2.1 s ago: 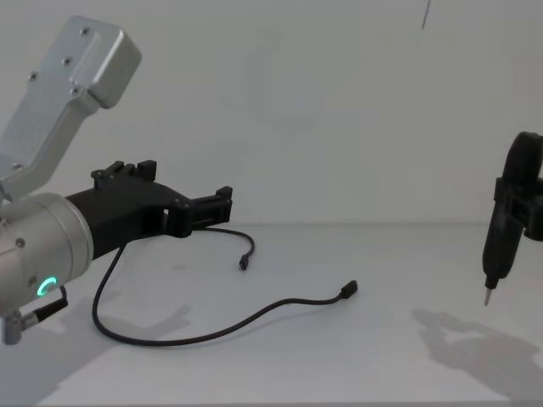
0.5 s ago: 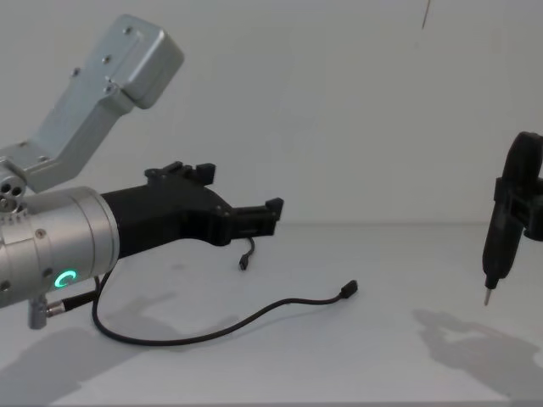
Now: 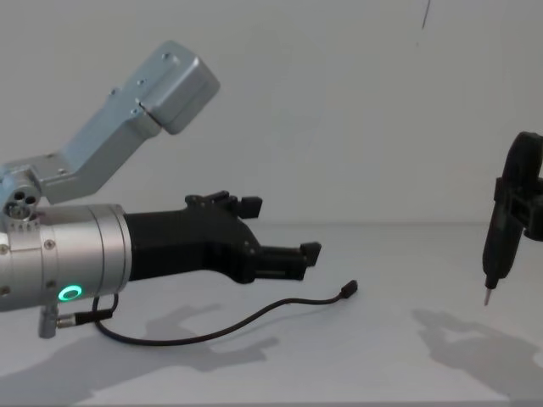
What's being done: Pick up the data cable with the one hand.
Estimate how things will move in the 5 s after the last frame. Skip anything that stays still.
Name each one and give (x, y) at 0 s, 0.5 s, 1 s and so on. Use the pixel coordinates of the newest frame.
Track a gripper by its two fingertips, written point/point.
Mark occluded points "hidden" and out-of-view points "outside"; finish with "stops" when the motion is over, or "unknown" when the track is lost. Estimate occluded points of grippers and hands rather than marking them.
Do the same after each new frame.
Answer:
black data cable: (207, 288) (207, 288) (207, 288) (207, 288) (207, 288) (207, 288) (207, 288) (210, 290) (213, 278) (215, 269) (205, 272)
robot's left gripper: (261, 207)/(315, 252) (254, 239)/(304, 286) (246, 243)/(294, 285) (261, 261)/(308, 302) (273, 278)/(320, 320) (277, 290)/(317, 327) (288, 304)/(307, 321) (292, 311)/(296, 315) (294, 278)/(298, 282) (288, 262)/(291, 266) (259, 275)/(261, 280)

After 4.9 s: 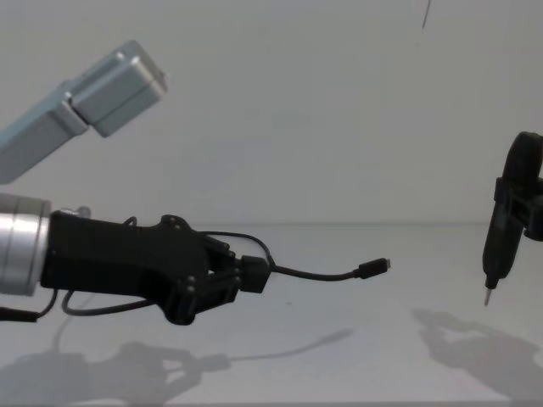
black data cable: (206, 271) (204, 275) (204, 276) (204, 276) (204, 276) (204, 276) (204, 276) (204, 276) (198, 288) (198, 295) (210, 294)
black and blue voltage tester pen: (512, 210) (512, 210) (490, 198) (455, 175) (455, 167) (434, 199) (433, 218) (440, 200) (442, 186) (440, 182) (434, 184)
robot's left gripper: (264, 272)/(266, 277) (258, 277)/(260, 283) (260, 279)/(262, 284) (260, 279)/(263, 284) (261, 279)/(263, 284) (261, 279)/(263, 285) (261, 279)/(263, 285) (261, 279)/(263, 285) (255, 293)/(257, 299) (250, 307)/(252, 313) (272, 300)/(275, 305)
robot's right gripper: (501, 189)/(523, 186) (501, 189)/(523, 186) (481, 178)/(502, 176) (447, 153)/(467, 154) (445, 146)/(466, 146) (424, 177)/(444, 175) (422, 196)/(442, 196) (431, 178)/(451, 178) (434, 164)/(454, 164) (434, 159)/(454, 159) (424, 162)/(445, 162)

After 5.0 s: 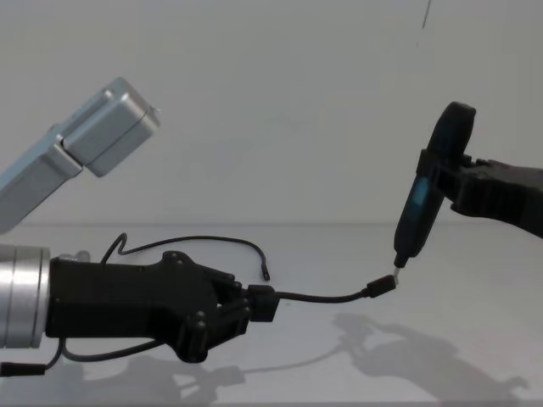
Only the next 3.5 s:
robot's left gripper: (272, 300)/(275, 305) (276, 297)/(279, 302) (270, 304)/(273, 309) (271, 307)/(274, 312) (263, 298)/(266, 303) (258, 294)/(261, 299) (263, 299)/(265, 303) (273, 305)/(276, 310)

